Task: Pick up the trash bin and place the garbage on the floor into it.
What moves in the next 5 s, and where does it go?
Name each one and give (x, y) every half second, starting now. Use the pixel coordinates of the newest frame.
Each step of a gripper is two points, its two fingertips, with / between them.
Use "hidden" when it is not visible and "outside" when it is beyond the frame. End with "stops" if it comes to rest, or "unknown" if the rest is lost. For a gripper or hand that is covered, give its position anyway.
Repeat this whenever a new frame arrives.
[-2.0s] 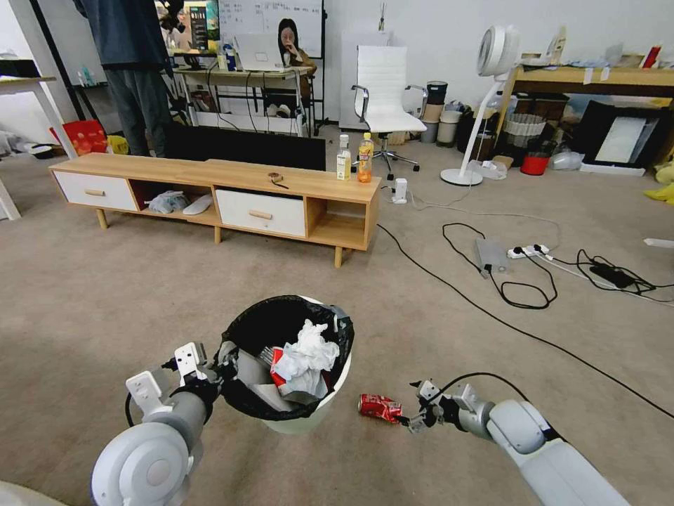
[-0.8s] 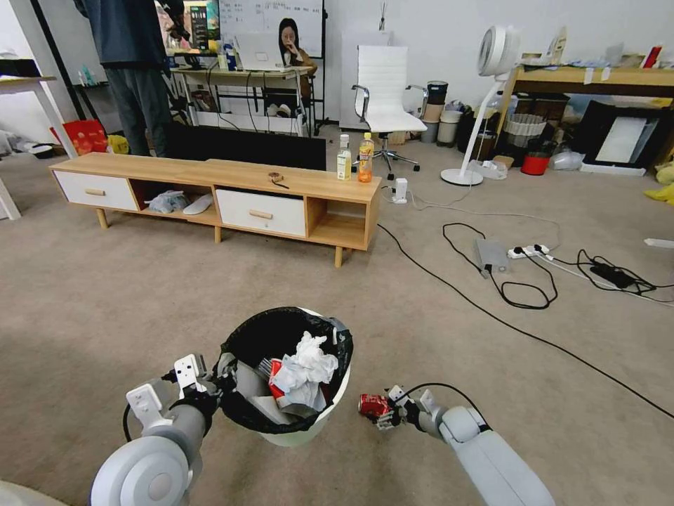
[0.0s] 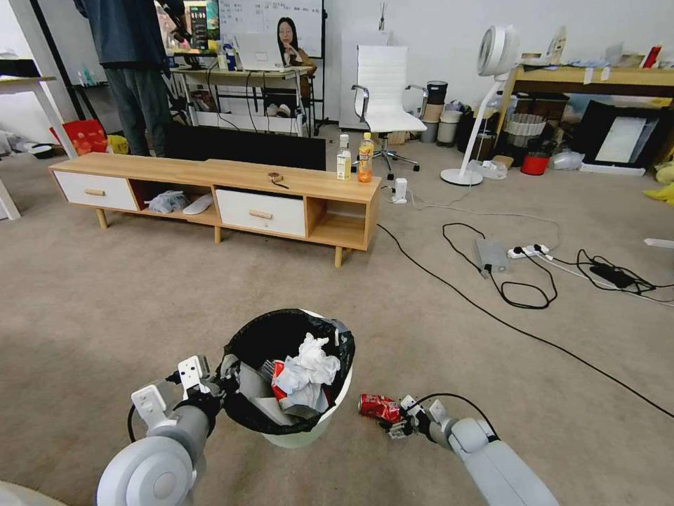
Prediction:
crushed red soda can: (380, 408) (381, 406) (378, 409) (406, 354) (433, 299) (442, 237) (364, 234) (324, 292) (299, 332) (296, 345) (300, 349)
robot's left gripper: (234, 366)/(237, 364) (236, 366)/(239, 364) (236, 366)/(239, 365) (236, 364)/(239, 362) (232, 358)/(235, 356) (232, 354)/(235, 352) (237, 355)/(240, 354) (241, 356)/(244, 355) stops
robot's right gripper: (402, 403)/(381, 426) (402, 402)/(387, 418) (397, 406)/(387, 418) (407, 377)/(396, 387) (483, 326)/(468, 331) (474, 244)/(456, 251) (397, 222)/(380, 240) (352, 270)/(338, 291) (325, 310)/(314, 332) (320, 326)/(309, 347) (325, 321)/(314, 342)

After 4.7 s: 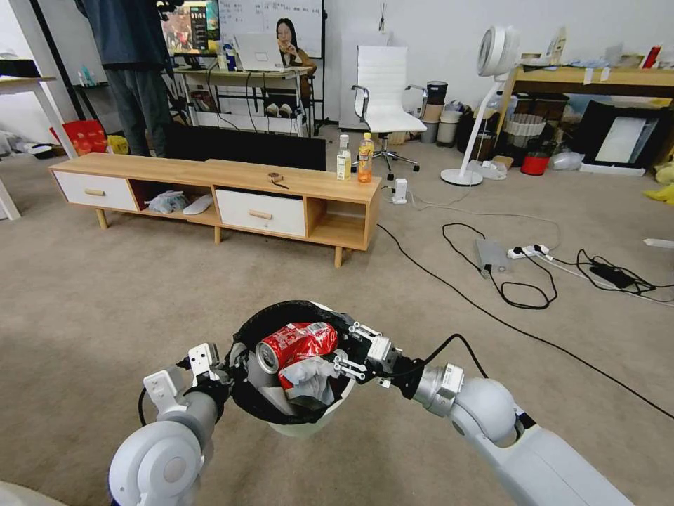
white trash bin with black liner: (295, 368) (297, 369) (297, 369) (296, 368) (294, 366) (296, 361) (299, 354) stops
crushed red soda can: (297, 346) (301, 351) (305, 360) (309, 371) (312, 382) (315, 380) stops
robot's left gripper: (243, 354)/(246, 353) (244, 355)/(247, 354) (248, 358)/(251, 357) (246, 356)/(249, 355) (240, 356)/(243, 354) (240, 344)/(243, 343) stops
robot's right gripper: (322, 325)/(311, 347) (329, 317)/(313, 344) (339, 309)/(313, 353) (351, 290)/(323, 334) (405, 237)/(365, 270) (545, 283)/(490, 277) (579, 316)/(520, 305) (576, 320)/(518, 307) (568, 322)/(511, 308) (562, 327)/(505, 313) (555, 331)/(499, 318)

